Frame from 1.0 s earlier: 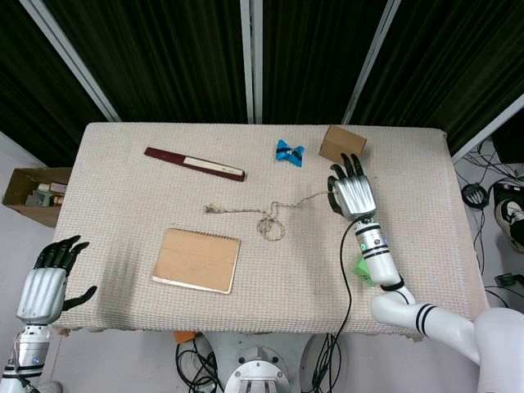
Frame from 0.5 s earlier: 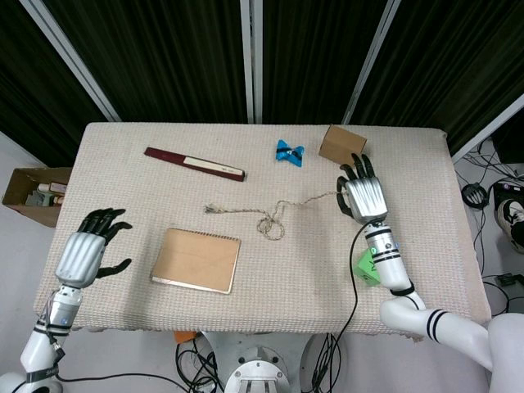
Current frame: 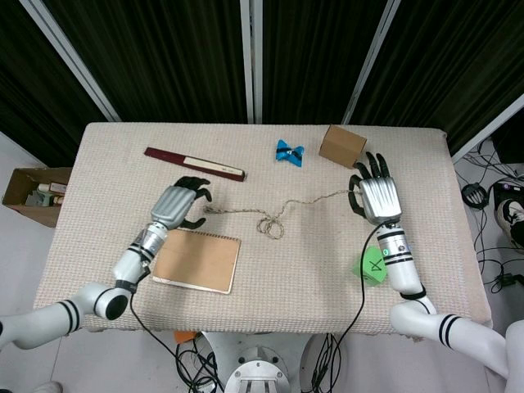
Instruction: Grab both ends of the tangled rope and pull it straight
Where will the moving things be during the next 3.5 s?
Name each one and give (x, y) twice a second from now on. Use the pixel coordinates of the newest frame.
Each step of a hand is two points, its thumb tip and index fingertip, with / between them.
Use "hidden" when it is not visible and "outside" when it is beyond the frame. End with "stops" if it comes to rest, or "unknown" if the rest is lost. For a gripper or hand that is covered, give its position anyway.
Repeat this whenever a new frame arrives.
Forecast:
left robot hand: (205, 219)/(210, 201) (228, 217)/(231, 205) (228, 215)/(229, 208) (220, 212)/(219, 208) (183, 209)/(183, 205) (156, 211)/(155, 207) (150, 213)/(149, 210) (148, 214)/(149, 202)
right robot hand: (351, 193)/(351, 189) (351, 193)/(351, 189) (354, 194)/(354, 190) (362, 195)/(362, 191) (393, 200)/(393, 196) (409, 209)/(410, 205) (410, 216)/(411, 212) (403, 221)/(407, 198)

